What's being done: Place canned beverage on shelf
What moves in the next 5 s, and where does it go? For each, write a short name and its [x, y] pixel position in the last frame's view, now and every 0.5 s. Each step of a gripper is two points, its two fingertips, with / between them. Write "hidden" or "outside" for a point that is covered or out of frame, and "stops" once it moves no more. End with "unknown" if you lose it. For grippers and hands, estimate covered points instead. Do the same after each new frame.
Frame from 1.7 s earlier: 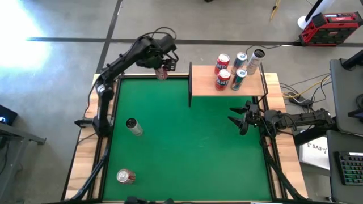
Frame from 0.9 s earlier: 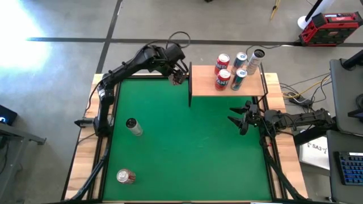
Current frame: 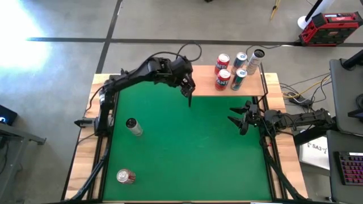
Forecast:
red and silver soda can: [186, 90] [192, 100] [197, 111] [201, 118] [200, 115] stops
robot's left gripper: [180, 79]/[188, 86] [186, 101]/[195, 108] [195, 110]/[205, 115] [196, 114]/[206, 116] [194, 111]/[204, 112] [192, 112]/[202, 113] [192, 111]/[205, 114] [175, 118]/[191, 120] [138, 125]/[154, 121] [123, 127]/[139, 123] [130, 125]/[140, 123]

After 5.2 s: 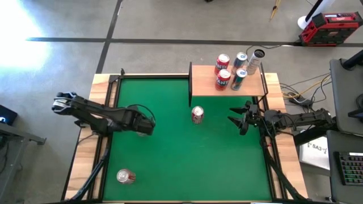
silver can with black top: [140, 127] [162, 126] [177, 121] [185, 121] [188, 123] stops
robot's left gripper: [134, 125]/[143, 124] [157, 122]/[166, 123] [174, 118]/[183, 119] [182, 117]/[191, 118] [183, 119]/[192, 119] [182, 120]/[191, 119] [182, 121]/[192, 119] [179, 119]/[194, 118] [168, 116]/[184, 116] [135, 134]/[151, 129] [116, 160]/[132, 150]

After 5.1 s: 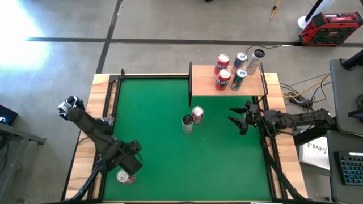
robot's left gripper: [115, 163]/[130, 153] [114, 179]/[129, 169] [117, 181]/[128, 174] [118, 184]/[130, 177] [119, 184]/[134, 175] [122, 188]/[135, 180] [120, 186]/[132, 179] [119, 180]/[131, 174] [118, 179]/[130, 173] [115, 174]/[128, 167] [122, 174]/[133, 169]

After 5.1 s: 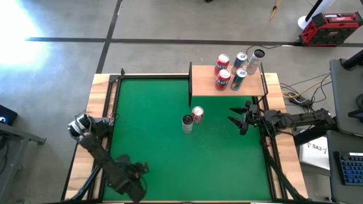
red and silver soda can: hidden hidden [170, 153] [186, 145] [191, 140] stops
robot's left gripper: [126, 173]/[137, 168] [150, 157]/[161, 156] [163, 148]/[174, 149] [179, 140]/[190, 142] [187, 135]/[198, 139] [183, 134]/[194, 137] [183, 135]/[194, 138] [183, 136]/[198, 140] [174, 134]/[188, 141] [159, 128]/[171, 134] [154, 112]/[162, 119]

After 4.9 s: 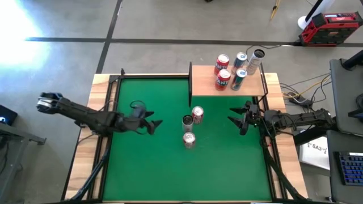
robot's left gripper: [155, 113]/[163, 121] [154, 105]/[160, 116] [147, 101]/[154, 113] [139, 96]/[146, 107] [133, 92]/[140, 101] stops
robot's right gripper: [227, 117]/[229, 110] [227, 118]/[229, 110] [227, 117]/[229, 110] [227, 118]/[229, 110] [227, 118]/[229, 110] [227, 117]/[229, 110] [227, 117]/[229, 110] [228, 113]/[230, 106] [227, 111]/[233, 108] [219, 116]/[228, 114] [210, 116]/[219, 115]

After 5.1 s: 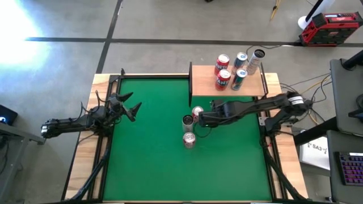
red and silver soda can: [197, 115] [197, 115] hidden [197, 115] [197, 115] [199, 116] [203, 112] [205, 103] [205, 93] [204, 88] [203, 86]
robot's right gripper: [208, 116]/[218, 115] [198, 114]/[212, 113] [192, 111]/[206, 112] [190, 113]/[204, 114] [190, 113]/[204, 114] [191, 113]/[201, 114] [196, 110]/[208, 110] [200, 99]/[212, 99] [201, 88]/[213, 90] [200, 81]/[212, 82] [200, 80]/[211, 81]

